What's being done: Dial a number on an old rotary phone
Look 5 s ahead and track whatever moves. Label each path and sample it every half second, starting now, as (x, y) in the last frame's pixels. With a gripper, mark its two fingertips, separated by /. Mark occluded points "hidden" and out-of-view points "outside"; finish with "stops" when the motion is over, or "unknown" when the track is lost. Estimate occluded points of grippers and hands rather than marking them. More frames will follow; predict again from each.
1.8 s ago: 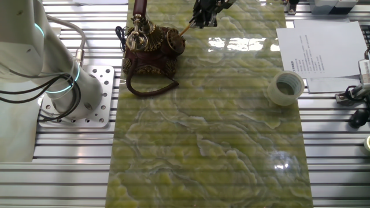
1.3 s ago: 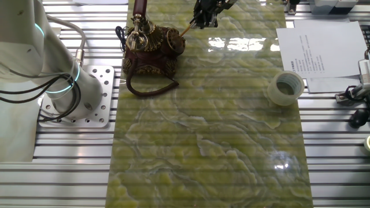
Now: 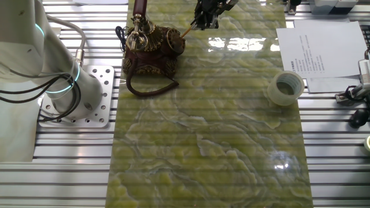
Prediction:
wooden stick: (190, 29) (190, 30) (191, 31) (191, 31) (191, 31) (191, 31) (192, 30) (193, 29) (194, 28) (195, 26) (196, 24)
gripper: (193, 28)/(193, 30) (193, 29)/(194, 31) (194, 30)/(194, 32) (194, 30)/(194, 32) (194, 30)/(195, 32) (194, 30)/(195, 32) (194, 30)/(195, 32) (198, 27)/(198, 29) (198, 27)/(198, 28) (199, 24)/(199, 25) (199, 21)/(199, 23)

